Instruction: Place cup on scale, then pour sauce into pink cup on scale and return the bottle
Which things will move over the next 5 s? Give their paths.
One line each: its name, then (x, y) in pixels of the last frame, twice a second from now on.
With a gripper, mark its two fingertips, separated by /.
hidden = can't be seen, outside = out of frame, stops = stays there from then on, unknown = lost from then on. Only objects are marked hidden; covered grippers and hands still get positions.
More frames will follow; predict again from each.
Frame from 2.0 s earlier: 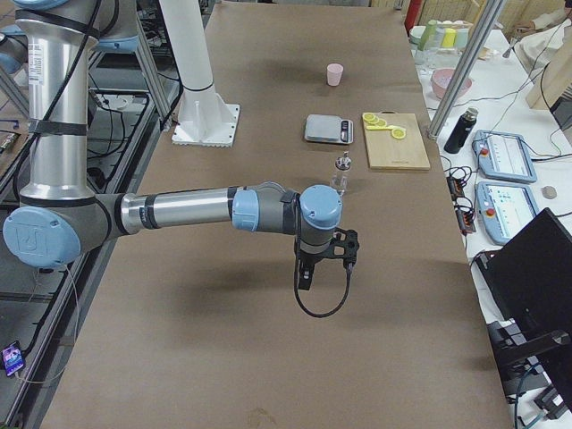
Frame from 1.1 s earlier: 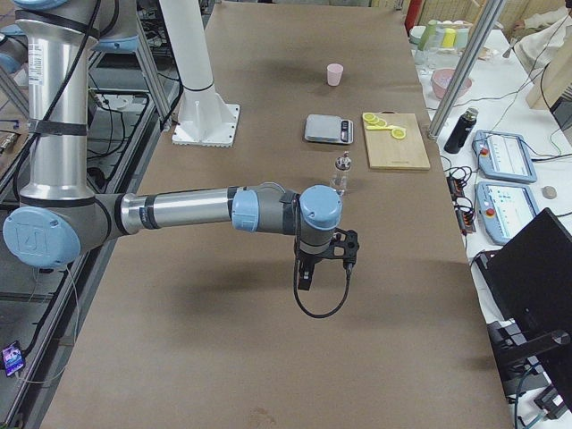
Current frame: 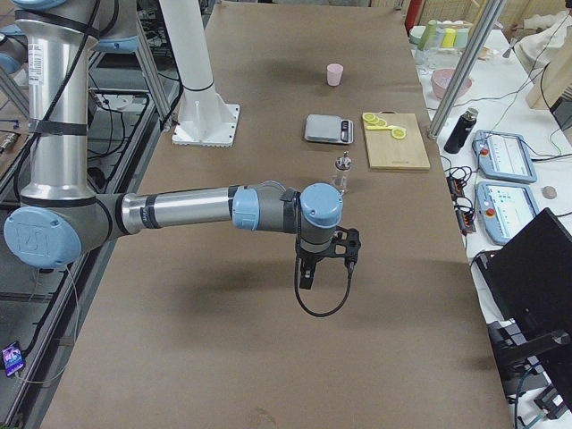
pink cup: (334, 74) (334, 74) (334, 74) (334, 74) (334, 74) hidden hidden hidden hidden (349, 74) hidden
robot's left gripper: outside outside outside/(343, 6) (341, 33)/(343, 41) (339, 49)/(340, 58) (337, 56)/(338, 65) (336, 63)/(337, 71) (335, 69)/(335, 72) (339, 68)/(339, 68) (347, 68)/(347, 69) (338, 87)/(338, 87)
robot's right gripper: (309, 251)/(305, 282) (310, 251)/(306, 282) (315, 246)/(313, 277) (319, 242)/(317, 273) (343, 200)/(350, 229) (351, 177)/(359, 205) (342, 158)/(351, 183) (341, 153)/(350, 177) (341, 150)/(351, 173) (339, 141)/(350, 163) (329, 142)/(339, 163)

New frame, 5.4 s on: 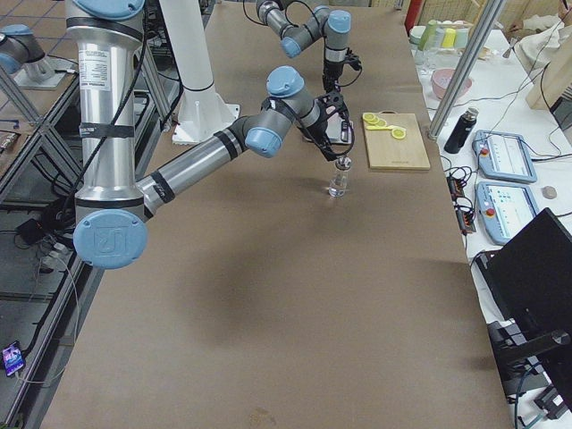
robot's left gripper: (330, 104)/(330, 105) (327, 111)/(327, 112) (329, 111)/(331, 114) (333, 94)/(340, 104) (337, 84)/(343, 93) stops
robot's right gripper: (325, 137)/(335, 159) (325, 135)/(335, 156) (326, 132)/(336, 153) (326, 133)/(337, 153) (321, 141)/(331, 160) (320, 159)/(330, 177) (319, 169)/(328, 186) (325, 173)/(334, 189) (330, 171)/(339, 187) (335, 170)/(344, 185) (338, 170)/(347, 184)

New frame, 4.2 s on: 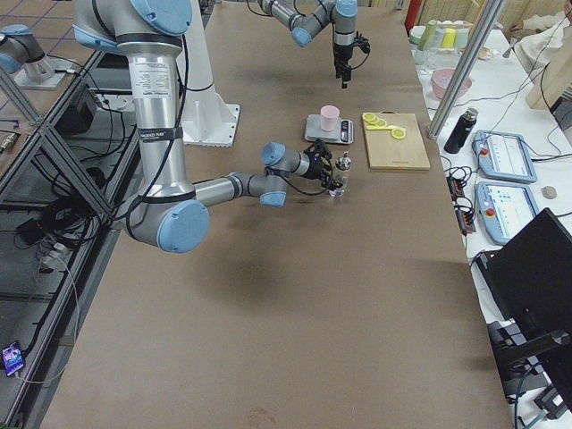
clear glass sauce bottle: (340, 176) (340, 176) (340, 176) (348, 168) (356, 158) (361, 148) (355, 141) (345, 135) stops
robot's left gripper: (338, 81)/(344, 90) (339, 81)/(345, 90) (339, 81)/(345, 90) (343, 77)/(348, 86) (352, 56)/(356, 65) (356, 29)/(354, 40) (354, 20)/(351, 31) (353, 21)/(350, 32) (353, 23)/(350, 34) stops
robot's right gripper: (332, 170)/(341, 186) (336, 170)/(346, 184) (338, 171)/(347, 184) (345, 168)/(353, 179) (356, 153)/(365, 161) (360, 146)/(370, 150) (351, 145)/(360, 143) (346, 137)/(355, 128) (339, 137)/(347, 126) (343, 135)/(351, 123) (347, 136)/(355, 124)

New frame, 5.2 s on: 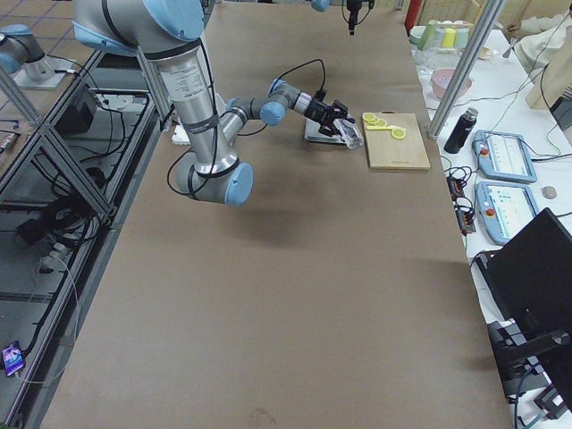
clear glass sauce bottle: (347, 131) (348, 126) (348, 124) (348, 124) (348, 129) (354, 136) (359, 143) (362, 152) (364, 160) (365, 167) (366, 173)
robot's right gripper: (348, 136)/(355, 124) (350, 133)/(357, 119) (349, 128)/(355, 114) (349, 129)/(354, 115) (348, 131)/(354, 119) (353, 138)/(361, 130) (358, 146)/(367, 145) (361, 154)/(368, 161) (365, 160)/(370, 171) (366, 167)/(371, 178) (367, 170)/(371, 182)

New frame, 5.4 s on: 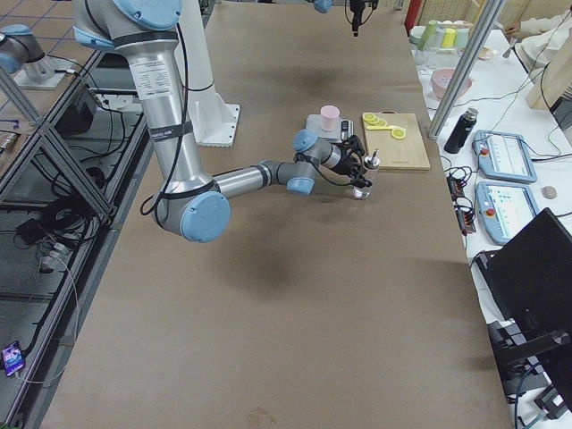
robot's left gripper: (358, 28)/(355, 38) (358, 28)/(355, 38) (358, 28)/(355, 39) (358, 28)/(355, 39) (358, 28)/(355, 39) (358, 28)/(355, 39) (357, 28)/(354, 39) (356, 27)/(353, 38) (357, 18)/(355, 30) (352, 0)/(351, 9) outside/(335, 3)
robot's right gripper: (367, 174)/(371, 185) (366, 176)/(371, 188) (365, 177)/(370, 189) (362, 173)/(370, 190) (360, 173)/(368, 190) (350, 177)/(358, 195) (350, 181)/(358, 201) (363, 194)/(368, 219) (367, 215)/(377, 241) (344, 237)/(350, 265) (333, 262)/(336, 293)

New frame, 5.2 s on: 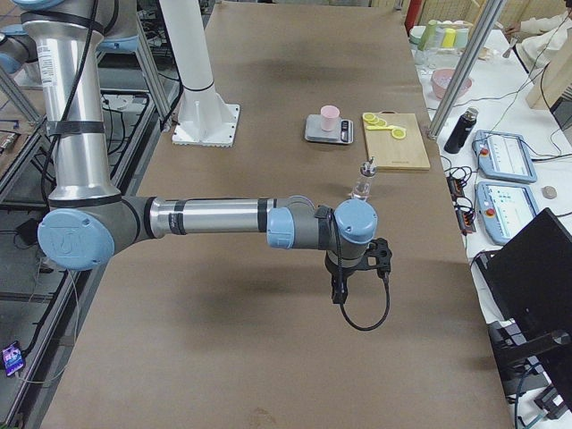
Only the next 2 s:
robot's right gripper: (334, 264)/(336, 296) (331, 270)/(331, 303) (330, 274)/(327, 309) stops

